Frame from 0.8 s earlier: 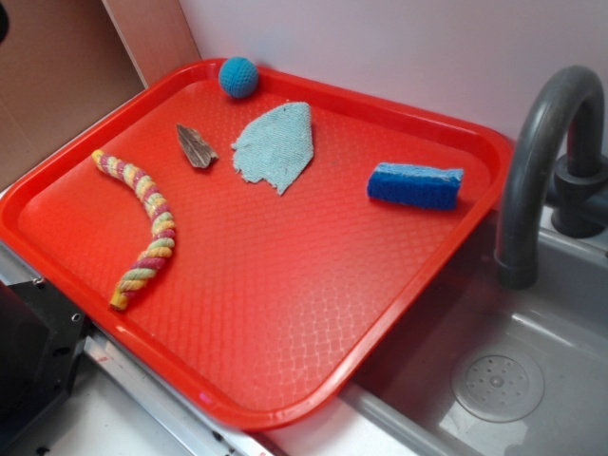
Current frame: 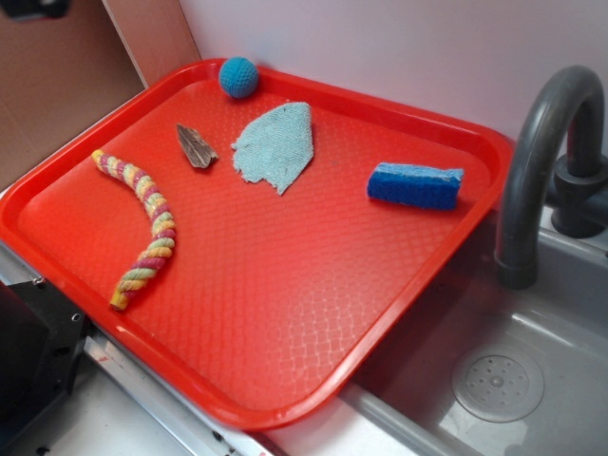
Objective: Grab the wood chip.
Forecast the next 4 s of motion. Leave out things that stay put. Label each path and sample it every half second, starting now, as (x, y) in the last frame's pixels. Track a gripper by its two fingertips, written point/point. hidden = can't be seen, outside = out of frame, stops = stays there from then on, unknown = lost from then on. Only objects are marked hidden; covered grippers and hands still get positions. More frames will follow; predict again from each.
brown wood chip: (196, 146) (196, 146) (196, 146) (196, 146) (196, 146) (199, 145) (215, 143) (181, 111) (148, 78)
robot's right gripper: outside/(54, 13) (75, 43)/(153, 22) (121, 81)/(189, 65) (152, 111)/(216, 98) (171, 137)/(232, 125) (178, 149)/(238, 137) (187, 167)/(226, 159) (187, 170)/(219, 163) (153, 66)/(185, 60)

